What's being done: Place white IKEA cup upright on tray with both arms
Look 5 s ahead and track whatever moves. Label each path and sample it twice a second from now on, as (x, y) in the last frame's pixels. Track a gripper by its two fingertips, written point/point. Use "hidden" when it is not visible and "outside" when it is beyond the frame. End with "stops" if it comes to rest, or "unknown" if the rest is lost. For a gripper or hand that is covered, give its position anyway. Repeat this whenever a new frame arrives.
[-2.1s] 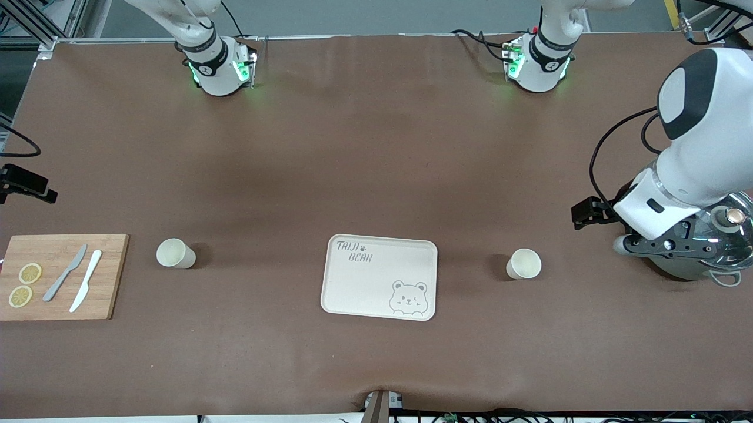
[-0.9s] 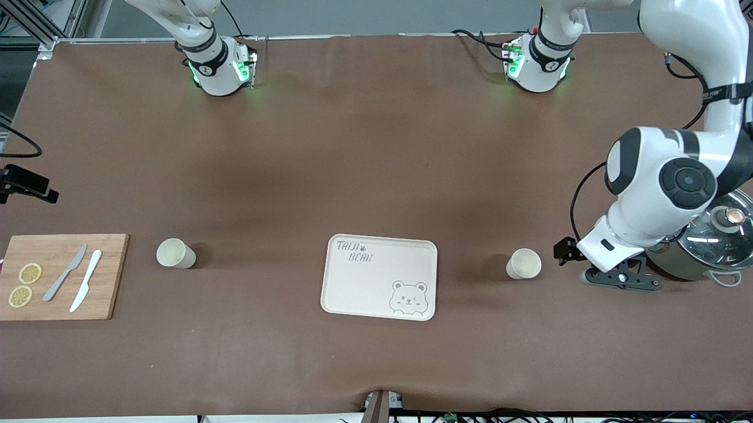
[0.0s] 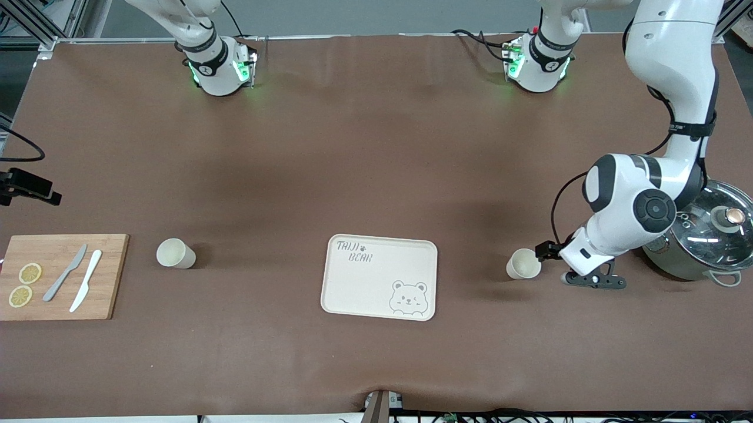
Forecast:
white cup: (524, 264) (524, 264) (524, 264) (524, 264) (526, 270) (514, 278) (488, 274) (465, 276) (441, 275) (422, 281) (406, 288)
robot's left gripper: (541, 259)/(575, 262) (534, 263)/(567, 267) (524, 271)/(557, 275) (524, 274)/(549, 276) (533, 275)/(535, 275) (525, 282)/(526, 282) (496, 278)/(497, 278) (474, 277)/(475, 277) (451, 275)/(452, 275) (424, 283)/(426, 283) (415, 290)/(416, 290)
robot's right gripper: (12, 201)/(58, 201) (40, 215)/(83, 214) (76, 237)/(115, 236) (95, 249)/(131, 248) (113, 253)/(147, 253) (122, 254)/(155, 254) (133, 256)/(164, 255) (139, 255)/(170, 254) (142, 255)/(173, 254) (143, 255)/(174, 254) (149, 255)/(171, 254)

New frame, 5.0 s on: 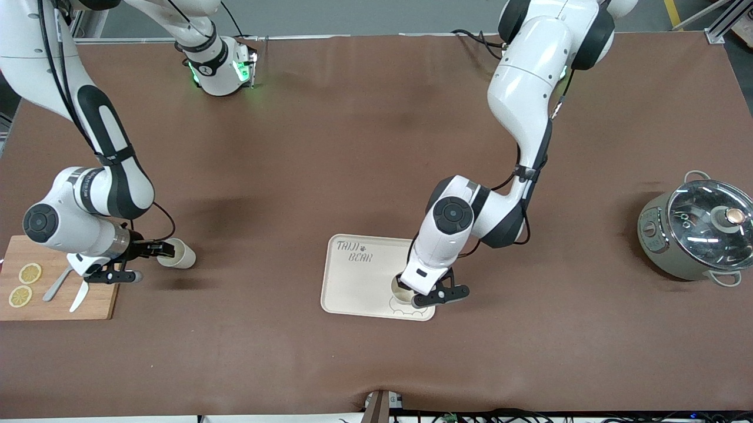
white cup: (175, 254) (172, 254) (182, 255) (211, 256) (261, 265) (312, 273) (345, 275) (349, 277) stops
robot's left gripper: (415, 290)/(416, 290) (415, 291)/(417, 291) (410, 284)/(412, 283) (407, 279)/(408, 279) (408, 279)/(409, 279) (408, 280)/(410, 279) (410, 280)/(411, 280) (404, 280)/(419, 276) (402, 280)/(432, 270) (419, 279)/(452, 269) (445, 280)/(479, 272)
robot's right gripper: (147, 255)/(172, 254) (160, 255)/(162, 255) (151, 253)/(152, 253) (198, 252)/(199, 252) (275, 258)/(276, 259) (317, 267)/(318, 267) (339, 268)/(340, 269) (342, 269)/(343, 269) (347, 269)/(348, 269) (344, 265)/(351, 273) (328, 254)/(350, 276)

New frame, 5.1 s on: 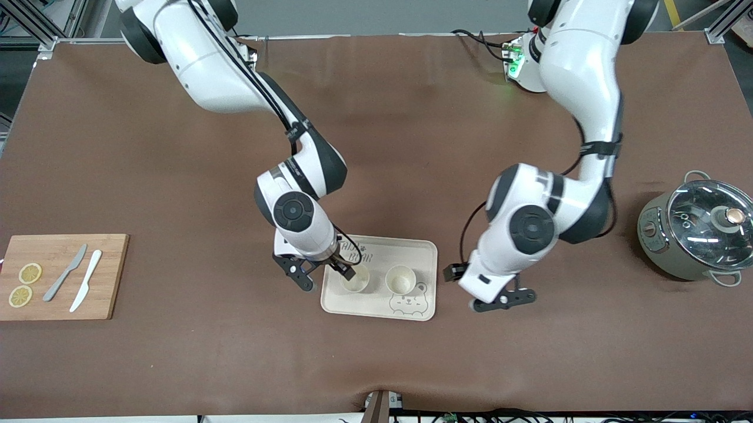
robot's left gripper: (456, 277)/(492, 271) (557, 267)/(597, 273) (569, 266)/(611, 272) (611, 241)/(657, 246) (652, 236)/(699, 241) (641, 242)/(686, 244) (663, 263)/(709, 260) (667, 248)/(716, 247) (629, 236)/(678, 237) (632, 236)/(682, 237) (615, 225)/(665, 229)
robot's right gripper: (322, 249)/(345, 271) (196, 201)/(233, 221) (19, 154)/(65, 159) (3, 159)/(49, 164) outside/(31, 169) outside/(26, 170) outside/(6, 173) outside/(35, 186) (11, 183)/(57, 188) (19, 191)/(65, 196) (38, 205)/(80, 210)

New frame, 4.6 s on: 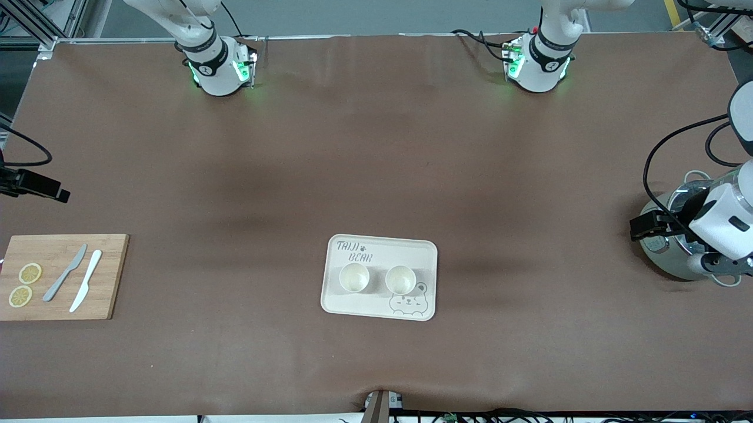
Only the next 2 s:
robot's left gripper: (634, 237)/(684, 238) (608, 211)/(660, 217) (614, 168)/(670, 176) (636, 182)/(688, 191) (639, 179)/(691, 191)
robot's right gripper: (21, 193)/(66, 198) (38, 206)/(80, 211) stops

